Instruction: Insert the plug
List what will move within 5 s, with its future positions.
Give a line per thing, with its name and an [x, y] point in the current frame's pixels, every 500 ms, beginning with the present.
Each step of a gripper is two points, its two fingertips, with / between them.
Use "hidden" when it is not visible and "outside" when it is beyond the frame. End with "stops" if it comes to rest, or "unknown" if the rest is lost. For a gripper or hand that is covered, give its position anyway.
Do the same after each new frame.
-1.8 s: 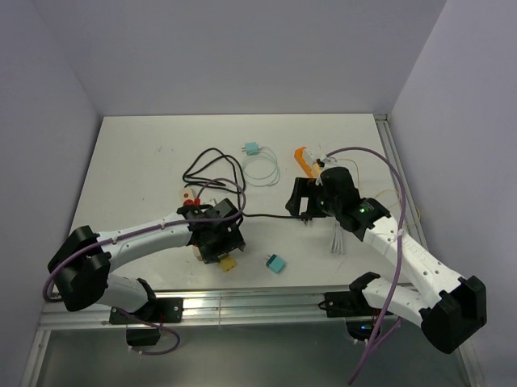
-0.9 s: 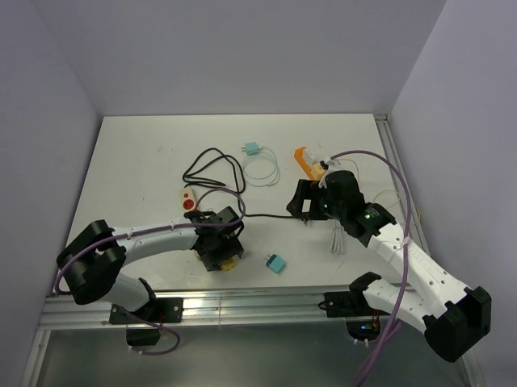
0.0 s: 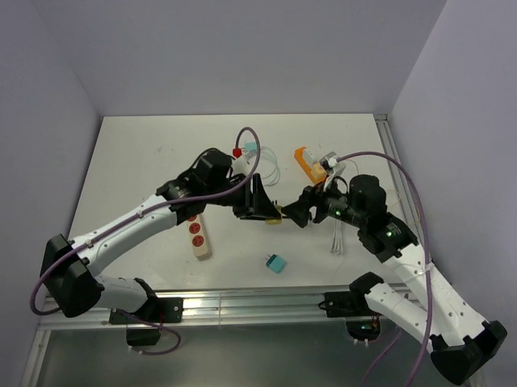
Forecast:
yellow plug adapter: [274, 215] [258, 228] [253, 235] [255, 237] [254, 242] [250, 242] [240, 213] [237, 206] [234, 199] stops
robot's left gripper: [272, 218]/[280, 216] [260, 228]/[260, 228] [254, 236]/[252, 236] [257, 240]/[254, 240] [256, 243]/[253, 243] [249, 220]/[249, 220] [214, 188]/[232, 193] [213, 190]/[223, 198] [220, 195]/[227, 203] [225, 197]/[229, 205] [226, 197]/[229, 203]
robot's right gripper: [282, 209]/[298, 198] [278, 230]/[280, 202] [273, 236]/[261, 204] [267, 242]/[251, 219] [258, 247]/[246, 233] [255, 250]/[247, 239] [241, 216]/[242, 207] [237, 205]/[240, 200] [234, 199]/[236, 194] [233, 199]/[233, 194] [232, 201]/[232, 197]

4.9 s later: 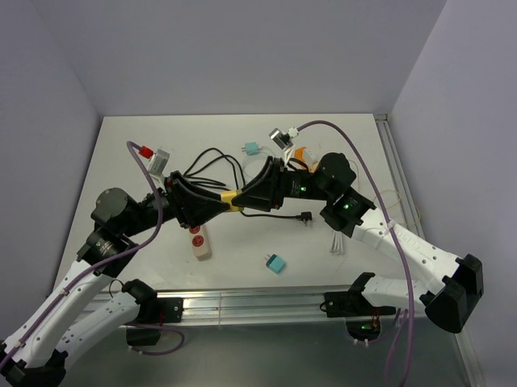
yellow plug adapter: [232, 201] [230, 199] [220, 187] [188, 190] [173, 201] [171, 204] [174, 204] [178, 208] [177, 211] [176, 202] [178, 200]
robot's left gripper: [226, 197]/[229, 203] [228, 199]/[230, 204] [225, 197]/[227, 199] [186, 187]/[193, 183] [167, 202]/[174, 198] [169, 207]/[176, 203] [169, 207]/[176, 202] [175, 209]/[181, 205] [172, 214]/[179, 210] [172, 204]/[178, 200] [174, 202]/[181, 198]
robot's right gripper: [232, 201]/[232, 197] [230, 199]/[230, 195] [227, 198]/[232, 188] [225, 203]/[244, 194] [199, 254]/[219, 238] [186, 251]/[204, 237] [193, 253]/[207, 243] [197, 253]/[211, 243] stops

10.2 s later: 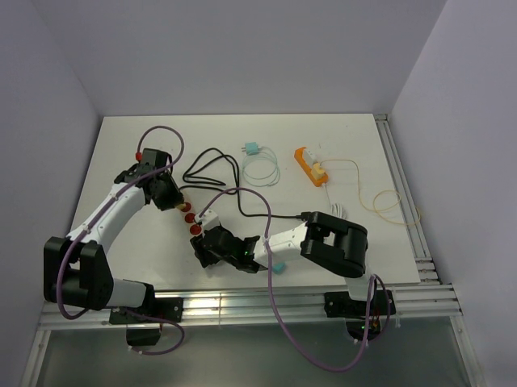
robot's left gripper: [175, 205]/[182, 202] [177, 209]/[184, 206] [176, 211]/[183, 208] [176, 207]/[183, 203] [177, 207]/[184, 203] [177, 209]/[183, 205] [176, 208]/[183, 205] [178, 209]/[185, 206] [178, 210]/[185, 207] [168, 218]/[193, 208] [145, 173]/[170, 158]

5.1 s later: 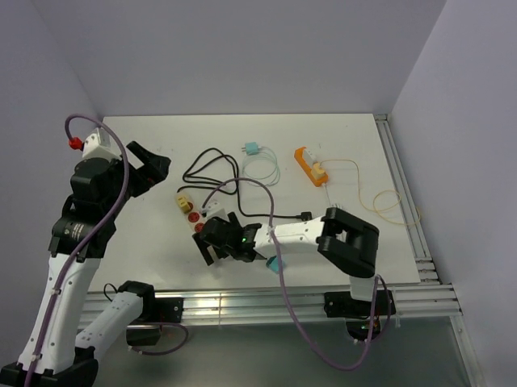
teal plug adapter: [275, 264] [275, 264] [275, 264] [275, 264] [256, 235] [231, 199] [208, 166] [202, 169] [198, 171] stops
robot's left gripper: [143, 173]/[168, 159] [166, 188]/[189, 178] [173, 190]/[195, 181] [176, 192]/[197, 185] [185, 194]/[200, 190] [192, 178]/[207, 180] [198, 174]/[212, 178] [194, 172]/[208, 176] [193, 171]/[207, 174] [195, 170]/[201, 172] [188, 172]/[195, 173]
robot's right gripper: [207, 252]/[230, 237] [259, 245]/[286, 240] [263, 258]/[284, 253] [267, 264]/[281, 259] [245, 217]/[258, 220] [222, 177]/[228, 188] [208, 153]/[212, 166] [204, 157]/[208, 170] [197, 159]/[202, 172] [194, 159]/[203, 178] [238, 179]/[259, 186]

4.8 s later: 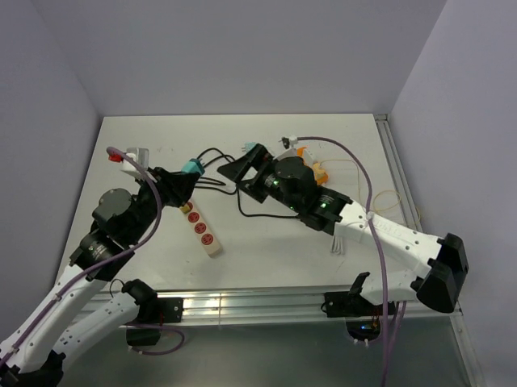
teal plug adapter: [193, 168] [197, 180] [196, 194] [193, 203] [191, 211] [187, 218] [184, 220] [186, 216] [188, 212] stops
robot's left gripper: [190, 171]/[197, 172] [193, 181]/[200, 181] [191, 195]/[198, 193] [188, 199]/[196, 196] [186, 211]/[193, 206] [183, 220]/[189, 214] [180, 223]/[186, 217] [183, 222]/[189, 216] [183, 215]/[189, 210] [187, 213]/[194, 209] [187, 212]/[194, 208]
robot's right gripper: [219, 169]/[236, 183] [253, 220]/[276, 217] [229, 248]/[252, 235] [220, 251]/[241, 235] [209, 255]/[228, 237] [206, 256]/[224, 239] [208, 253]/[219, 243] stops

